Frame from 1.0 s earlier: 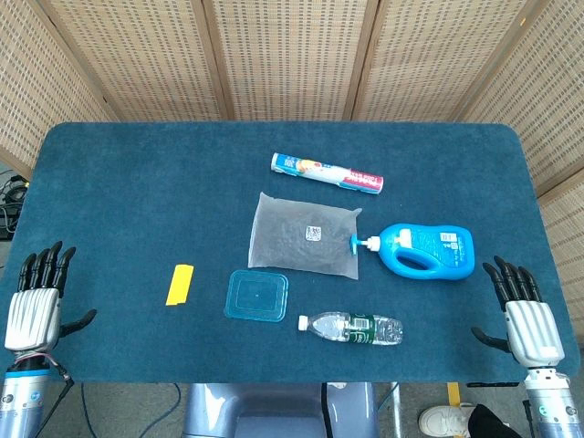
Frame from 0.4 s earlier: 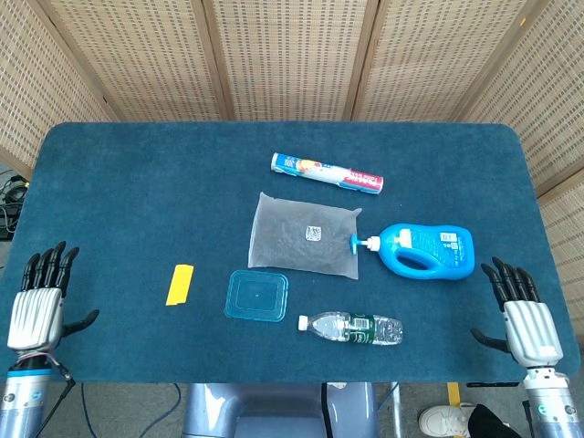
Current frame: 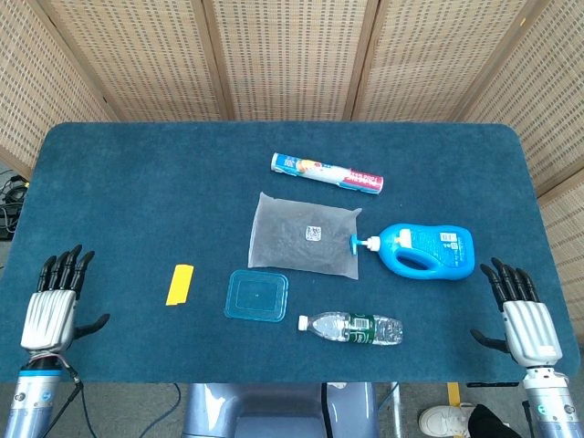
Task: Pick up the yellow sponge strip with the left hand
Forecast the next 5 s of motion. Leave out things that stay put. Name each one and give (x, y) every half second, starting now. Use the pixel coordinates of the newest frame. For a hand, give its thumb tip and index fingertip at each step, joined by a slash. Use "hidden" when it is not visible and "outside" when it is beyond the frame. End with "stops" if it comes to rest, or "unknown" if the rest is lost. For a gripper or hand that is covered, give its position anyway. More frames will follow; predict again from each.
left robot hand: (109, 316)/(93, 252) (149, 313)/(149, 254) (172, 305)/(176, 254) (179, 304)/(185, 254) (180, 301)/(188, 253) (173, 284)/(184, 249) (172, 292)/(177, 267) (173, 299)/(174, 278) (176, 301)/(175, 284) (177, 299)/(176, 292) (175, 295)/(175, 290)

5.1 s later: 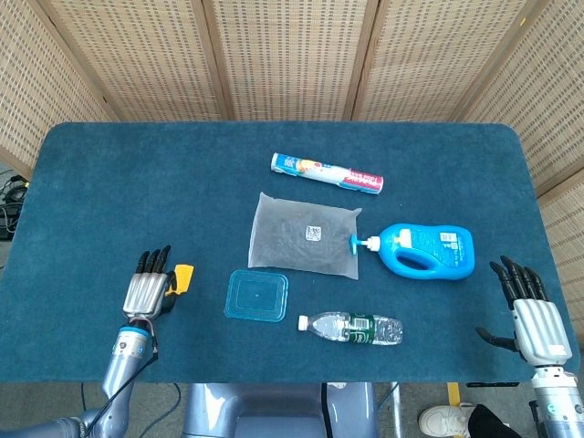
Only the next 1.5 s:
yellow sponge strip: (180, 280) (182, 273) (182, 248) (197, 265)
left robot hand: (174, 295)/(174, 289) (176, 270)/(175, 265) (173, 243)/(172, 238) (183, 262)/(182, 256)

